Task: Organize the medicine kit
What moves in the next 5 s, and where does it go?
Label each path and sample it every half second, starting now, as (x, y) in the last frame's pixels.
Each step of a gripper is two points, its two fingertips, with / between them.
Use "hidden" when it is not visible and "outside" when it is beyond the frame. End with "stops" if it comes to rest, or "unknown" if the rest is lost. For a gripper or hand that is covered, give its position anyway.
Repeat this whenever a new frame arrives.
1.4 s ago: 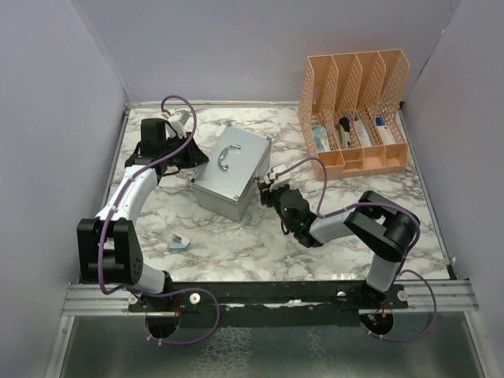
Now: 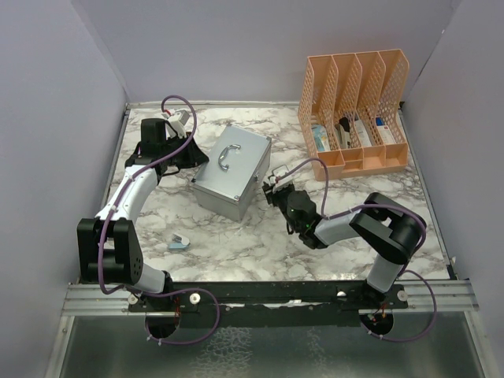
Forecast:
robot's right gripper: (264, 181)/(274, 176) (254, 181)/(266, 174) (257, 181)/(265, 176) (262, 179)/(268, 176) (264, 175)/(269, 173) (259, 175)/(264, 172) (258, 174)/(263, 171) (256, 171)/(262, 168) (261, 169)/(268, 167) (269, 183)/(272, 183) (260, 173)/(261, 173)

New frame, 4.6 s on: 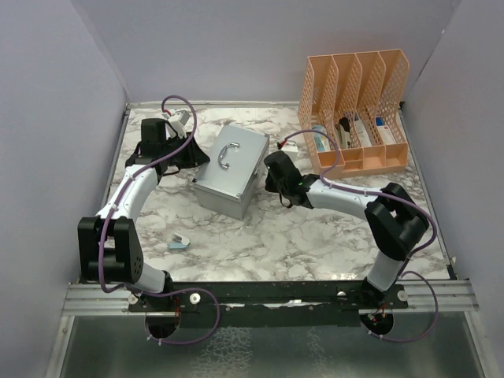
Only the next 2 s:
robot's left gripper: (206, 160)/(209, 159) (206, 160)/(209, 159) (205, 159)/(209, 159) (166, 157)/(188, 153) (138, 162)/(170, 158)
robot's right gripper: (267, 180)/(269, 180) (259, 174)/(260, 174) (258, 177)/(259, 177) (293, 171)/(308, 174) (326, 170)/(356, 169)

